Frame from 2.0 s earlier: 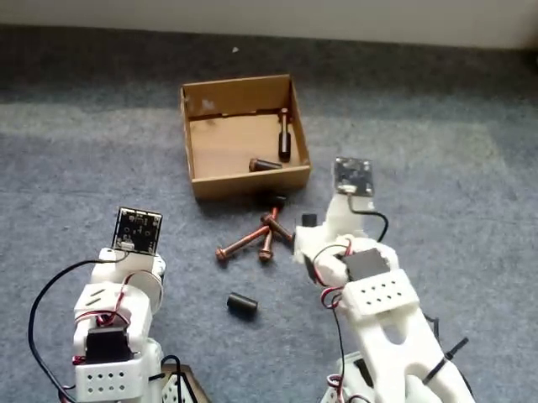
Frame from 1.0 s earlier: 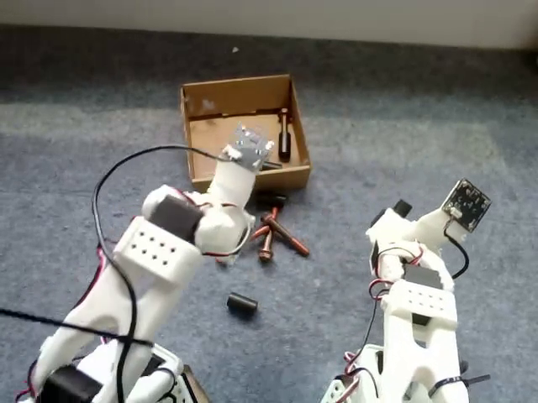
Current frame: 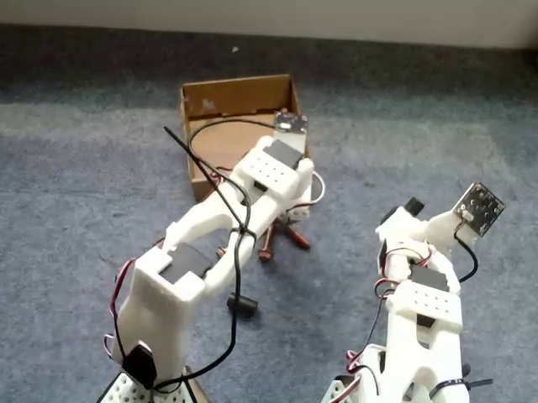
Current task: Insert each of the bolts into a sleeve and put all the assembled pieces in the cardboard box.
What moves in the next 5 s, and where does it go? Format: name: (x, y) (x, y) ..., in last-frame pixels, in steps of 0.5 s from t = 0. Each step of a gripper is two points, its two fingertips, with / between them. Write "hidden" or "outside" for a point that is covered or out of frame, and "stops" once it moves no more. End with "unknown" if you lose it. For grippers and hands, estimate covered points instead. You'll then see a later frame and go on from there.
copper bolt: (285, 231) (288, 223) (283, 229) (281, 231) (284, 227) (288, 225) hidden hidden hidden (241, 197) (230, 194)
black sleeve: (408, 212) (408, 212) (407, 211) (407, 211) (407, 211) (407, 211) (399, 209) (392, 207) (368, 206) (318, 206) (286, 218)
left gripper: (270, 222)/(293, 227) (274, 217)/(294, 221) (263, 223)/(281, 227) (259, 221)/(276, 225) (265, 217)/(286, 218) (279, 217)/(290, 216) (270, 215)/(281, 214) (260, 212)/(272, 213) (249, 203)/(262, 206) (234, 186)/(250, 189) (215, 180)/(234, 181)
right gripper: (397, 208)/(414, 222) (397, 208)/(414, 222) (396, 208)/(413, 222) (396, 208)/(413, 222) (396, 208)/(413, 222) (396, 208)/(413, 222) (388, 207)/(406, 219) (380, 205)/(399, 216) (356, 206)/(376, 213) (307, 211)/(329, 210) (275, 224)/(297, 219)

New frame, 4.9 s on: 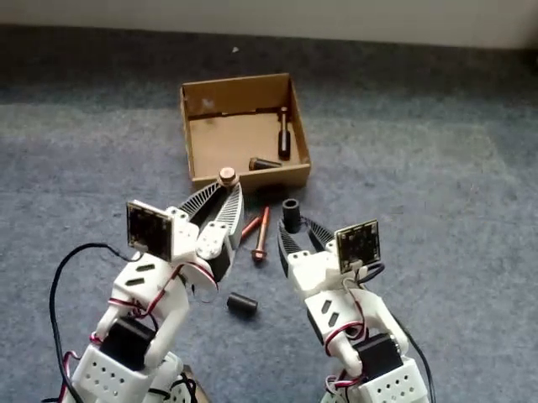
copper bolt: (234, 195) (216, 190) (228, 192) (232, 198) (236, 207) (244, 214) (270, 221) (271, 218) (293, 226) (277, 172) hidden
black sleeve: (291, 215) (266, 228) (249, 230) (248, 231) (248, 231) (249, 231) (267, 214) (268, 211) (290, 219) (274, 164) (260, 147)
left gripper: (219, 181)/(238, 183) (197, 177)/(218, 174) (208, 181)/(230, 178) (212, 185)/(234, 185) (216, 192)/(240, 192) (226, 198)/(256, 204) (203, 192)/(231, 196) (154, 186)/(181, 183) (107, 233)/(131, 225) (110, 236)/(135, 229) (112, 237)/(137, 230)
right gripper: (280, 221)/(302, 217) (256, 235)/(277, 227) (239, 238)/(258, 225) (237, 240)/(256, 226) (238, 241)/(256, 226) (239, 241)/(257, 225) (257, 223)/(278, 213) (259, 221)/(279, 210) (282, 229)/(302, 223) (266, 176)/(286, 171) (254, 156)/(274, 150)

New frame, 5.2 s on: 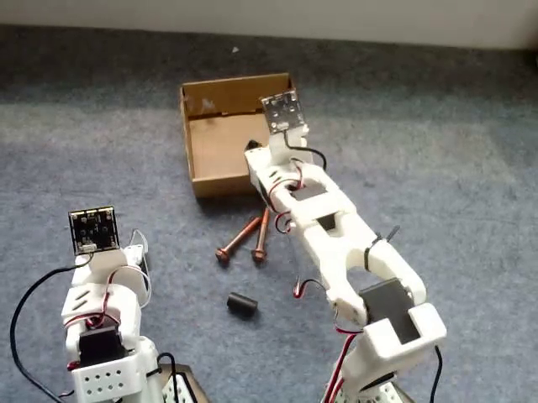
black sleeve: (256, 151) (264, 149) (272, 147) (277, 145) stops
black sleeve: (242, 303) hidden hidden hidden hidden hidden hidden hidden (343, 196) (349, 199) (351, 200)
left gripper: (112, 237)/(137, 230) (112, 237)/(137, 230) (112, 237)/(137, 230) (112, 237)/(137, 230) (112, 237)/(137, 230) (112, 237)/(137, 230) (112, 237)/(137, 230) (112, 237)/(137, 230) (142, 234)/(168, 231) (198, 225)/(224, 230) (235, 220)/(260, 229)
right gripper: (250, 157)/(270, 150) (242, 208)/(261, 196) (234, 258)/(253, 243) (229, 295)/(248, 277) (232, 310)/(249, 291) (236, 312)/(247, 294) (248, 294)/(259, 278) (261, 271)/(274, 258) (319, 207)/(338, 212) (336, 195)/(357, 206) (338, 196)/(358, 207)

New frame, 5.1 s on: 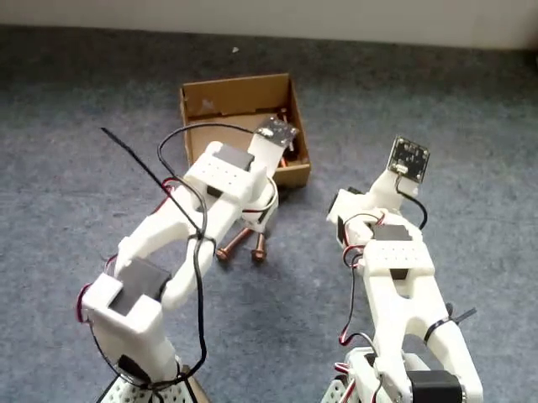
copper bolt: (262, 234) (262, 232) (257, 232) (249, 235) hidden hidden (175, 238) stops
left gripper: (241, 220)/(266, 228) (254, 221)/(272, 226) (257, 218)/(269, 223) (243, 215)/(255, 218) (203, 210)/(217, 207) (170, 213)/(186, 205) (143, 226)/(165, 217) (128, 230)/(154, 228) (136, 229)/(155, 233) (154, 228)/(160, 236) (171, 227)/(166, 239)

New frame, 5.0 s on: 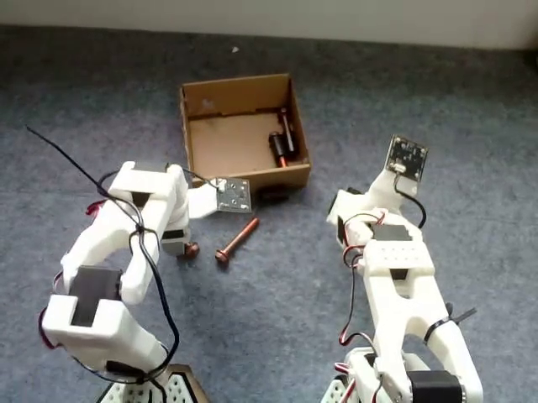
copper bolt: (175, 237) hidden hidden hidden (206, 172) (207, 173) (218, 184) (233, 203) (237, 215) (251, 228) (259, 190)
black sleeve: (351, 200) (351, 200) (351, 200) (317, 206) (277, 214) (244, 226) (238, 235) (239, 236) (240, 235) (249, 225) (257, 186)
left gripper: (171, 227)/(166, 239) (174, 211)/(177, 221) (178, 195)/(187, 202) (188, 176)/(202, 179) (195, 160)/(214, 160) (192, 161)/(214, 159) (199, 172)/(222, 170) (216, 189)/(240, 190) (219, 200)/(244, 202) (182, 186)/(223, 189) (164, 209)/(197, 210)
right gripper: (338, 196)/(358, 207) (338, 196)/(358, 207) (338, 196)/(358, 207) (305, 206)/(326, 210) (266, 219)/(286, 213) (234, 232)/(254, 218) (228, 240)/(247, 225) (229, 241)/(248, 225) (230, 242)/(249, 224) (240, 231)/(260, 217) (247, 192)/(268, 181)

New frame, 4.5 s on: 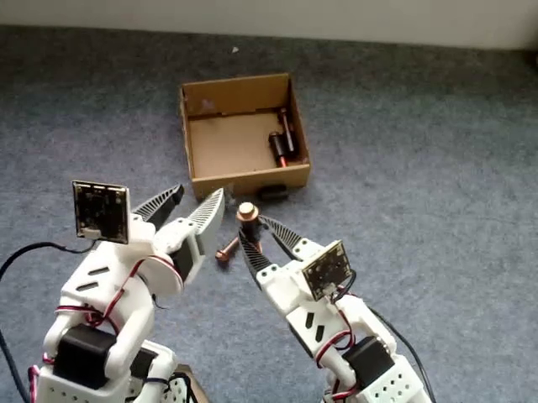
copper bolt: (280, 155) hidden hidden hidden (268, 161) stops
copper bolt: (251, 228) (259, 190) (268, 153) (275, 125) (271, 136) (268, 140) stops
black sleeve: (277, 145) hidden hidden hidden (261, 160) hidden hidden (261, 160) stops
black sleeve: (249, 225) (257, 186) (266, 147) (273, 118) (266, 130) hidden hidden hidden (263, 133) stops
left gripper: (182, 186)/(223, 189) (164, 209)/(197, 210) (146, 232)/(172, 231) (131, 250)/(151, 249) stops
right gripper: (240, 231)/(260, 217) (247, 192)/(268, 181) (255, 152)/(277, 145) (262, 124)/(286, 119) (268, 163)/(293, 155) (263, 196)/(286, 186) (258, 202)/(282, 192) (259, 200)/(283, 190) (264, 196)/(285, 191) (268, 217)/(289, 211) (272, 238)/(293, 230)

